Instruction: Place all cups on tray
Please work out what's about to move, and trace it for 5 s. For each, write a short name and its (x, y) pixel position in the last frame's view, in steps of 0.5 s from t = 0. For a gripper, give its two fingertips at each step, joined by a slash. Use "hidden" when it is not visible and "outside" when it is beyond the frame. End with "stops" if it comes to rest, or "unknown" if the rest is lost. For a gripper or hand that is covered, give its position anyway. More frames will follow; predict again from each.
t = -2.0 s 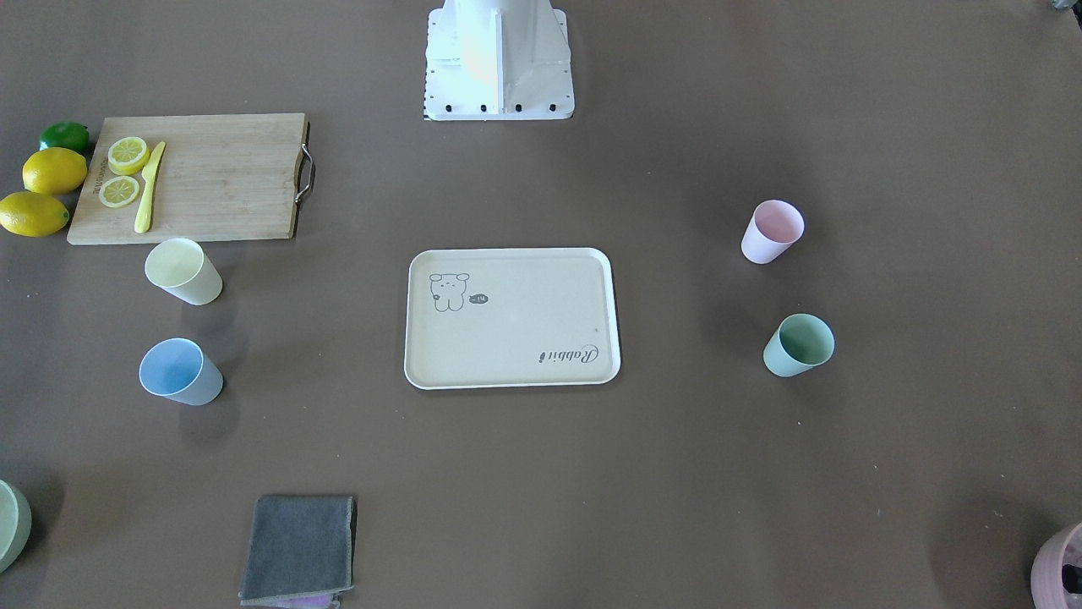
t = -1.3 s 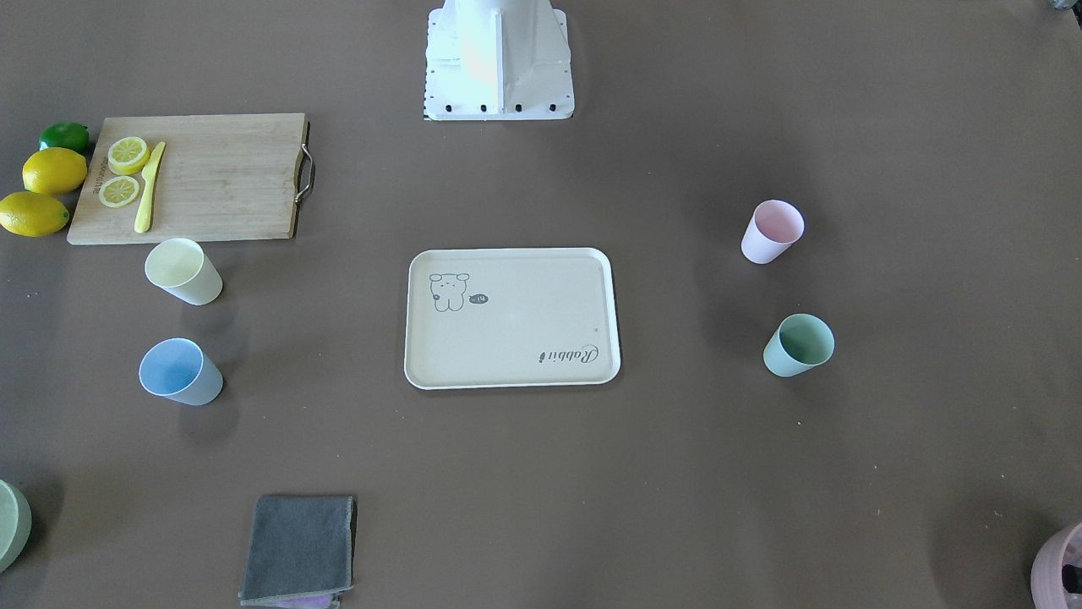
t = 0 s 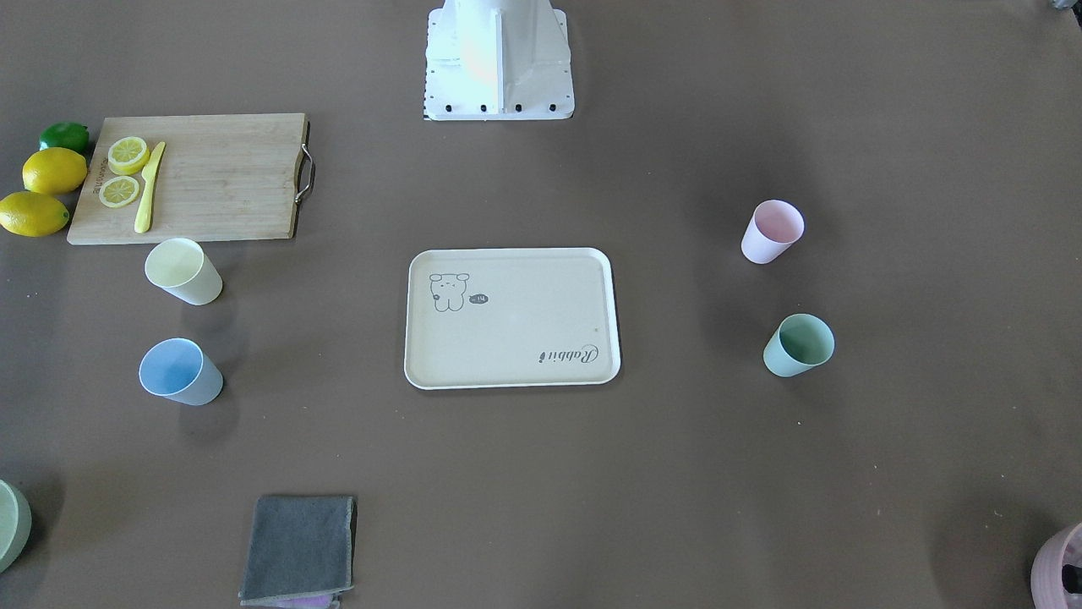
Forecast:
cream cup: (184, 271) (184, 271) (184, 271) (195, 271) (211, 271) (226, 271) (309, 267) (380, 265) (405, 268) (422, 270) (428, 271)
pink cup: (771, 232) (771, 232) (771, 232) (771, 232) (771, 232) (771, 232) (771, 232) (766, 231) (754, 228) (684, 246) (621, 263)
robot's left gripper: outside outside (1064, 242)/(1003, 238) (1008, 248)/(948, 246) (997, 248)/(937, 247) (938, 251)/(881, 252) (848, 239)/(801, 236) (818, 236)/(781, 232) (787, 230)/(786, 230) (712, 242)/(711, 242) (628, 266)/(626, 266)
robot's right gripper: outside outside (31, 274)/outside (144, 260)/(87, 282) (178, 267)/(134, 283) (199, 280)/(195, 281) (287, 277)/(286, 278) (364, 270)/(363, 271) (386, 275)/(384, 275) (400, 275)/(397, 275) (421, 266)/(380, 276)

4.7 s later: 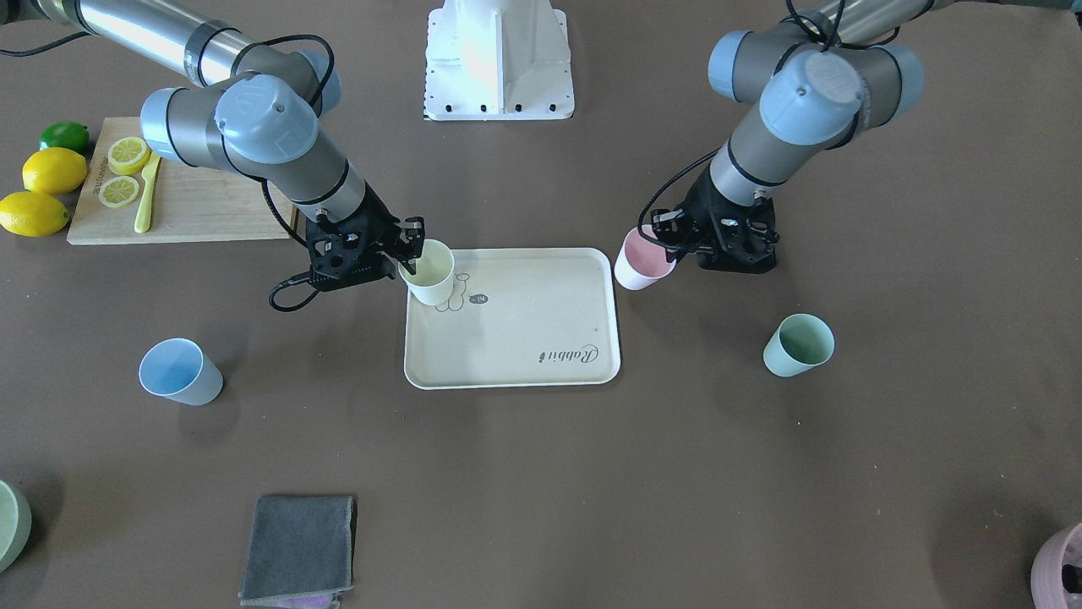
blue cup: (181, 370) (181, 370) (181, 370) (181, 370) (181, 370) (271, 352) (361, 333) (438, 316) (443, 316) stops
pink cup: (644, 257) (604, 267) (575, 274) stops
green cup: (798, 345) (798, 345) (798, 345) (798, 345) (798, 345) (798, 345) (798, 345) (794, 345) (768, 341) (742, 337) (704, 334)
robot's left gripper: (670, 255)/(669, 255) (608, 270)/(606, 270) (598, 269)/(592, 269) (628, 267)/(572, 265) (646, 267)/(586, 266) (773, 283)/(705, 278) (885, 318)/(813, 310) (885, 342)/(825, 336) (855, 337)/(807, 333) (805, 334)/(796, 333) (721, 328)/(719, 328)
robot's right gripper: (410, 271)/(397, 274) (401, 273)/(344, 285) (261, 327)/(197, 340) (190, 363)/(129, 373) (167, 373)/(139, 377) (186, 376)/(184, 376) (328, 349)/(326, 349) (418, 317)/(416, 317) (435, 313)/(412, 316) (405, 304)/(342, 312) (324, 315)/(257, 326)

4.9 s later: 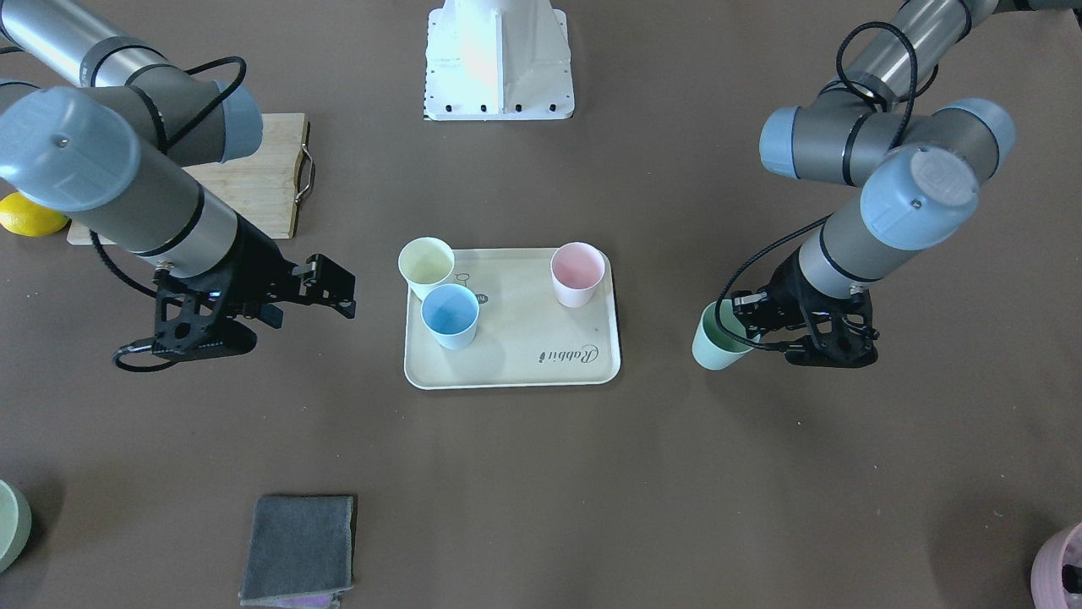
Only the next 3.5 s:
green cup: (724, 335) (656, 333) (589, 331) (570, 330) stops
robot's left gripper: (752, 330)/(751, 330) (638, 323)/(636, 323) (597, 327)/(595, 327) (642, 328)/(599, 328) (786, 293)/(716, 290) (994, 278)/(912, 268) outside/(1036, 229) outside/(1067, 208)
robot's right gripper: (353, 311)/(286, 321) (260, 317)/(193, 329) (221, 311)/(152, 324) (210, 311)/(141, 324) (153, 316)/(81, 330) (60, 311)/outside outside outside

